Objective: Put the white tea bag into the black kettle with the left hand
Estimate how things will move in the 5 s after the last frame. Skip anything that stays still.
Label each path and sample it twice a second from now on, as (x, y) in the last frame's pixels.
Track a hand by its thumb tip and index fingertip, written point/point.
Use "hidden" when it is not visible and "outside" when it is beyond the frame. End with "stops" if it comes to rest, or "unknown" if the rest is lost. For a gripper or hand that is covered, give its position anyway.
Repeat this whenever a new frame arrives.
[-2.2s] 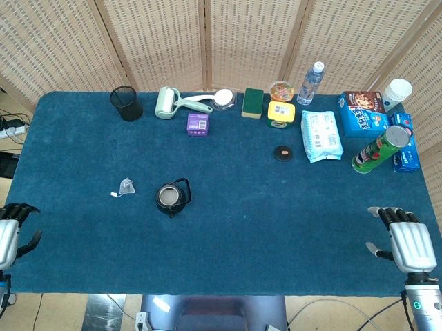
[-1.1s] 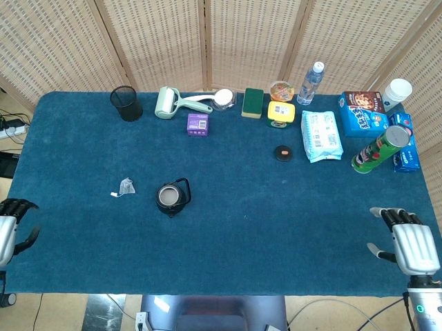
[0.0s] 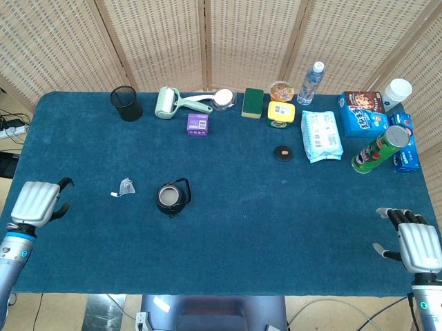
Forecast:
white tea bag: (126, 187) (126, 187) (126, 187) (126, 187) (126, 187) (126, 187) (126, 187) (126, 187) (126, 187) (126, 186) (139, 190)
left robot hand: (68, 203)/(73, 185) (82, 194)/(84, 185) (96, 192)/(97, 186) (107, 195)/(107, 189) (112, 196)/(112, 191) (114, 197)/(114, 192) (115, 196)/(115, 193) (115, 195)/(115, 193) (117, 193)/(117, 191) (118, 185)/(118, 182) (125, 173)/(125, 169)
right robot hand: (374, 244)/(377, 210) (374, 243)/(377, 209) (375, 243)/(378, 209) (377, 244)/(380, 211) (380, 246)/(384, 213) (382, 247)/(387, 214) stops

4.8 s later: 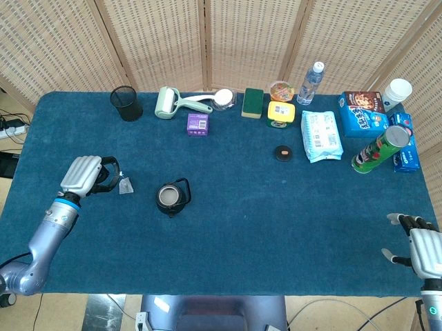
white tea bag: (126, 185) (154, 188) (164, 185) (163, 193) (166, 196) stops
left robot hand: (119, 176)/(119, 172) (135, 170)/(136, 166) (147, 170)/(148, 167) (149, 175)/(150, 171) (154, 182)/(154, 180) (144, 192)/(144, 190) (126, 206)/(127, 199) (121, 205)/(129, 195) (124, 205)/(141, 193) (136, 207)/(154, 191) (147, 207)/(164, 194)
right robot hand: (383, 250)/(387, 216) (383, 251)/(388, 217) (385, 252)/(390, 218) (386, 252)/(393, 220) (388, 253)/(394, 221) (386, 254)/(393, 221) (385, 255)/(391, 221) (385, 255)/(391, 221) (387, 257)/(393, 225) (391, 259)/(398, 229) (397, 261)/(404, 232)

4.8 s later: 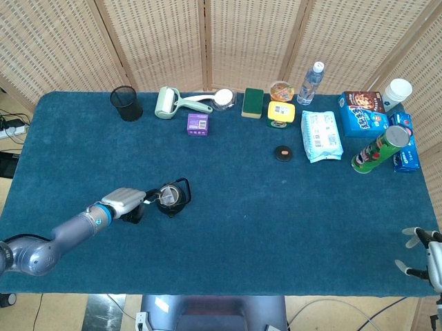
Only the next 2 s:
left robot hand: (144, 207)/(160, 192) (153, 208)/(168, 196) (150, 202)/(167, 185) (135, 196)/(150, 172) (89, 195)/(91, 159)
right robot hand: (395, 261)/(403, 231) (399, 262)/(407, 233) (397, 261)/(405, 232) (393, 259)/(400, 229) (382, 252)/(387, 220)

